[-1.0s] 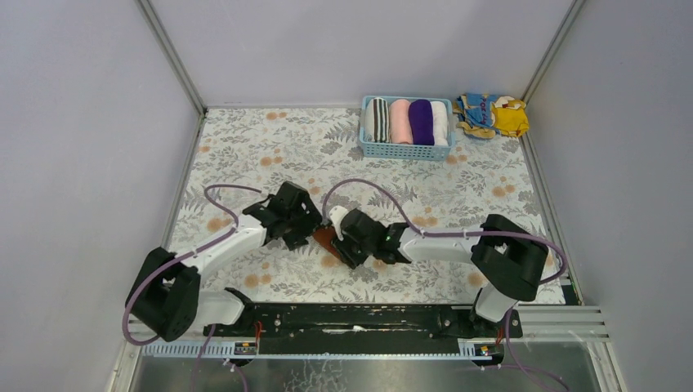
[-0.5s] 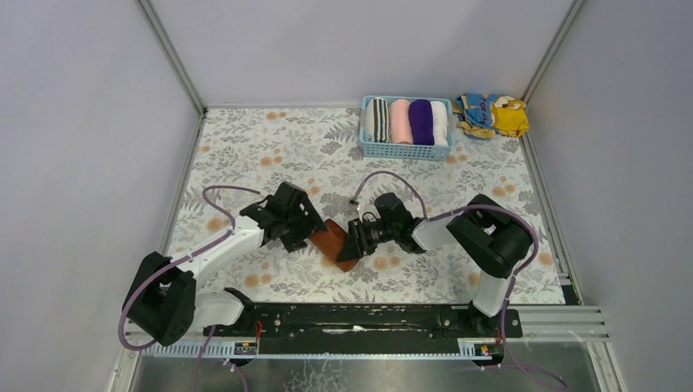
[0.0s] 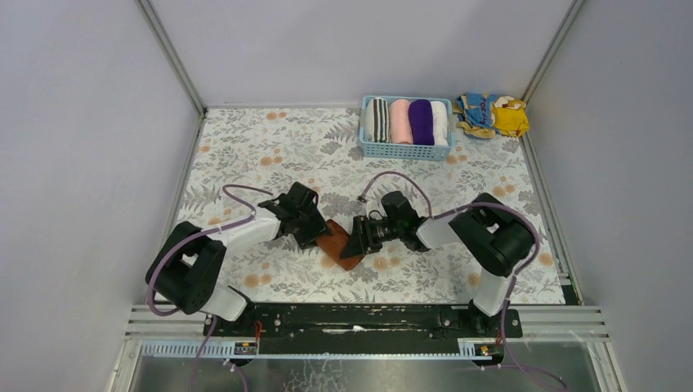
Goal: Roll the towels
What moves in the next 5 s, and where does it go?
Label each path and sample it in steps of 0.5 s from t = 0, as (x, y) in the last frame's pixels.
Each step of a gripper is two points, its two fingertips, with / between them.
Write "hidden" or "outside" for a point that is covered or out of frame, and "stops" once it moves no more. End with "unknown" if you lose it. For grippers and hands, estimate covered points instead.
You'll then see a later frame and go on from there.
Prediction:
brown rolled towel: (338, 245) (338, 244) (339, 239) (337, 244) (335, 247) (335, 249) (337, 248) hidden hidden hidden (372, 196)
left gripper: (330, 232)/(313, 245) (329, 231)/(313, 245) (329, 230)/(313, 245) (326, 226)/(310, 245) (329, 228)/(309, 245) (331, 232)/(312, 245) (332, 232)/(316, 244) (339, 232)/(322, 244) (342, 235)/(324, 245) (336, 228)/(319, 235) (288, 190)/(266, 165)
right gripper: (355, 219)/(342, 257) (335, 242)/(352, 272) (332, 247)/(350, 243) (328, 248)/(347, 243) (341, 232)/(344, 263) (345, 230)/(342, 265) (326, 240)/(346, 269) (327, 244)/(346, 238) (328, 248)/(346, 238) (332, 243)/(351, 233) (355, 213)/(373, 205)

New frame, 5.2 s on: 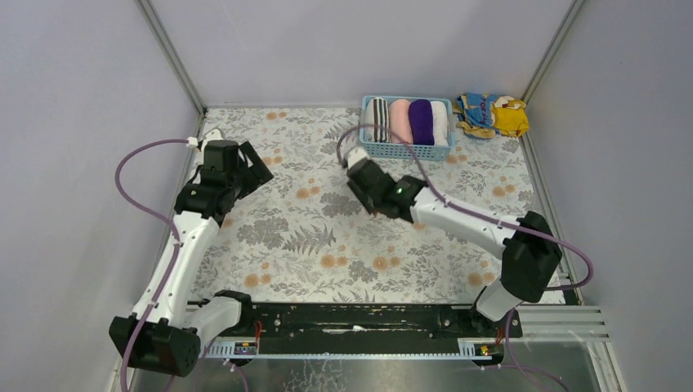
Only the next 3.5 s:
brown rolled towel: (372, 196) (395, 119) (397, 114) (392, 118) stops
left gripper: (272, 177)/(248, 142) (270, 189)/(249, 153) (270, 191)/(250, 155) (270, 192)/(250, 156) (270, 192)/(250, 156) (268, 191)/(246, 157) (259, 189)/(227, 168) (258, 199)/(223, 184)
right gripper: (363, 203)/(381, 195) (381, 129)/(402, 123) (383, 128)/(403, 122) (379, 134)/(400, 130) (378, 132)/(400, 134) (392, 128)/(411, 147) (455, 194)/(475, 201) (474, 228)/(494, 238)

